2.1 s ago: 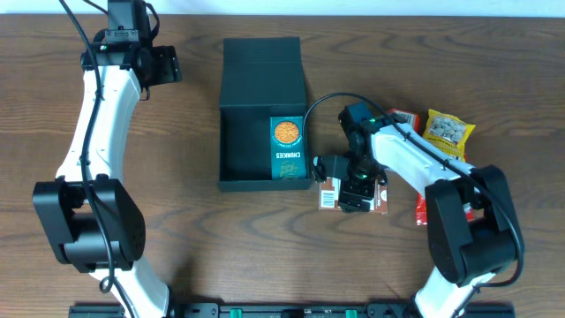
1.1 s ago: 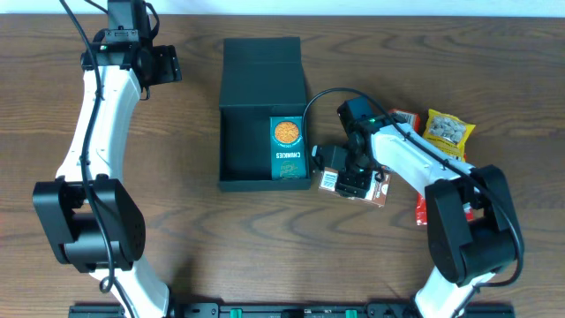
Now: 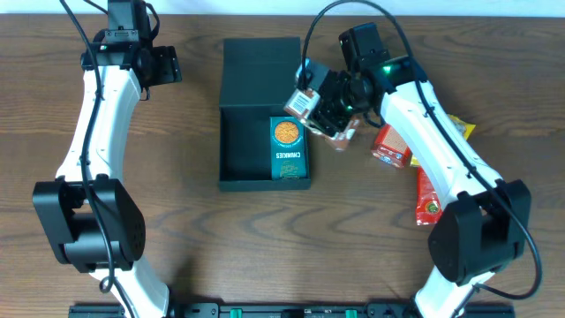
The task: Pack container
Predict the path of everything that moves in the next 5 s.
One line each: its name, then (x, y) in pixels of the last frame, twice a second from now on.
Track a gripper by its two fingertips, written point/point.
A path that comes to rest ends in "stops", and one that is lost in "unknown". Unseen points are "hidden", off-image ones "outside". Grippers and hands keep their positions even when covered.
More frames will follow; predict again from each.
brown Pocky box: (322, 119) (252, 121) (254, 137) (254, 140) (250, 149) (252, 149) (250, 150) (248, 150) (247, 150) stops
robot's left gripper: (133, 73)/(169, 67) (133, 74)/(169, 68) (133, 75)/(169, 70) (133, 79)/(169, 74) (133, 80)/(169, 74) (133, 83)/(170, 76) (123, 85)/(159, 77) (95, 94)/(129, 81) stops
robot's right gripper: (304, 123)/(319, 98) (239, 127)/(252, 101) (231, 138)/(251, 105) (232, 136)/(254, 104) (257, 144)/(277, 120) (257, 144)/(275, 121) (248, 160)/(265, 139) (248, 158)/(255, 150) (250, 147)/(254, 145) (254, 134)/(257, 133) (252, 136)/(255, 136)

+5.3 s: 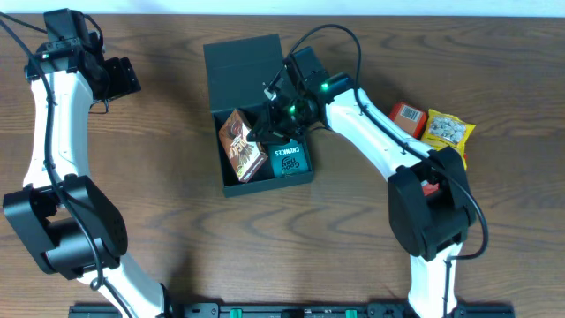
brown Pocky box: (243, 146) (252, 154) (250, 155) (246, 155) (246, 155) (246, 154) (246, 152) (247, 150) stops
robot's left gripper: (97, 95)/(131, 82) (98, 98)/(132, 85) (98, 98)/(132, 85) (108, 99)/(140, 87) (173, 95)/(197, 89) (204, 121)/(204, 121) (209, 110)/(210, 110) (217, 109)/(218, 109) (220, 108)/(221, 108) (204, 84)/(205, 84) (171, 56)/(212, 54)
robot's right gripper: (247, 140)/(251, 141) (244, 140)/(259, 148) (291, 143)/(293, 144) (299, 140)/(299, 140) (340, 104)/(340, 104) (360, 108)/(360, 108) (322, 152)/(322, 152) (311, 158)/(311, 158) (312, 161)/(312, 161) (352, 127)/(384, 120) (367, 111)/(408, 111)

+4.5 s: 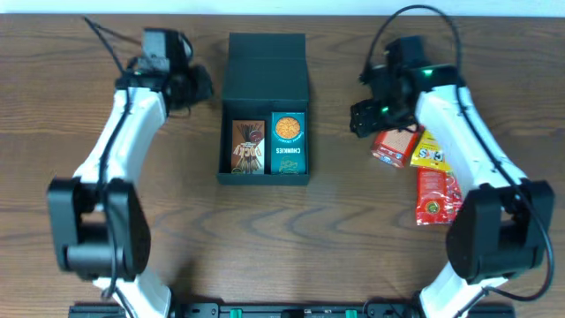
red snack carton: (399, 135) (399, 135) (399, 135) (399, 135) (397, 131) (392, 122) (386, 112) (350, 106) (308, 119) (294, 125) (287, 136)
robot's left gripper: (204, 84)/(205, 84) (171, 56)/(212, 54) (169, 53)/(211, 54) (163, 53)/(205, 54) (163, 53)/(205, 54) (163, 53)/(205, 54) (163, 53)/(205, 54) (163, 53)/(205, 54) (163, 53)/(205, 54) (163, 53)/(205, 54) (152, 54)/(194, 54)
robot's right gripper: (352, 127)/(384, 120) (367, 111)/(408, 111) (378, 123)/(411, 138) (381, 130)/(415, 148) (384, 126)/(416, 142) (379, 133)/(407, 145) (373, 126)/(400, 136) (332, 100)/(358, 100) (288, 130)/(314, 123) (281, 129)/(306, 127) (271, 137)/(295, 138)

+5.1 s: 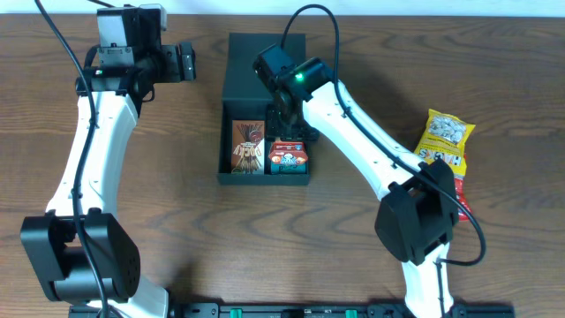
yellow candy bag: (442, 142) (442, 142) (442, 142) (442, 142) (439, 136) (436, 131) (433, 128) (430, 124) (417, 120) (368, 108) (318, 97)
robot's left gripper: (150, 55)/(192, 54) (149, 55)/(191, 54) (149, 56)/(191, 55) (149, 57)/(191, 54) (149, 57)/(191, 54) (145, 58)/(187, 54) (134, 60)/(175, 54) (134, 60)/(175, 54) (134, 60)/(175, 54) (128, 61)/(169, 54) (91, 79)/(132, 66)
robot's right gripper: (273, 137)/(298, 139) (274, 141)/(312, 144) (335, 102)/(375, 109) (435, 121)/(477, 139) (437, 147)/(473, 166) (446, 154)/(446, 154) (432, 132)/(458, 149) (415, 123)/(441, 141) (417, 133)/(422, 137) (419, 142)/(419, 142) (380, 80)/(380, 80)

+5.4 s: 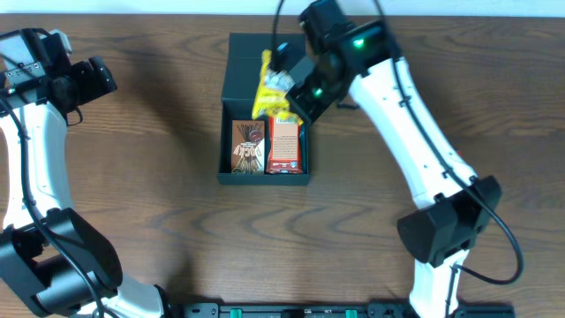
yellow candy bag: (278, 88) (249, 135) (246, 147) stops
red candy bag: (444, 191) (444, 191) (444, 191) (444, 191) (444, 191) (444, 191) (452, 194) (461, 197) (467, 199) (468, 193) (474, 185)
robot's right gripper: (292, 110)/(292, 110) (262, 153)/(262, 153) (251, 162)/(263, 148) (265, 151)/(280, 136) (390, 129)/(415, 121) (438, 176)/(463, 181) (445, 186)/(467, 194) (467, 191)/(486, 203) (474, 193)/(484, 199) (472, 194)/(472, 194) (488, 166)/(488, 166)

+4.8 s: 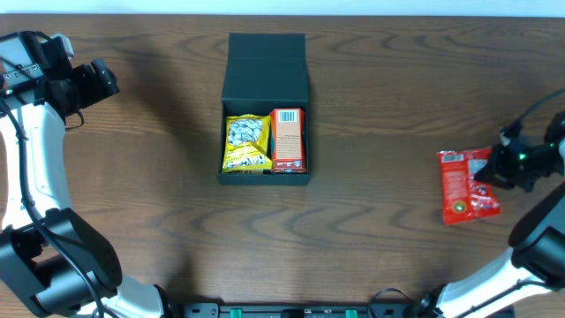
red candy bag: (468, 185) (483, 184) (483, 184) (483, 184) (476, 178) (450, 145) (397, 87) (314, 91) (267, 109) (256, 102) (235, 96)
robot's right gripper: (477, 177)/(477, 177) (485, 151)/(485, 151) (500, 184)/(525, 204) (500, 195)/(520, 214) (496, 205)/(496, 205) (468, 164)/(468, 164) (410, 47)/(410, 47) (308, 60)/(308, 60) (259, 97)/(259, 97) (242, 79)/(242, 79) (231, 60)/(231, 60)

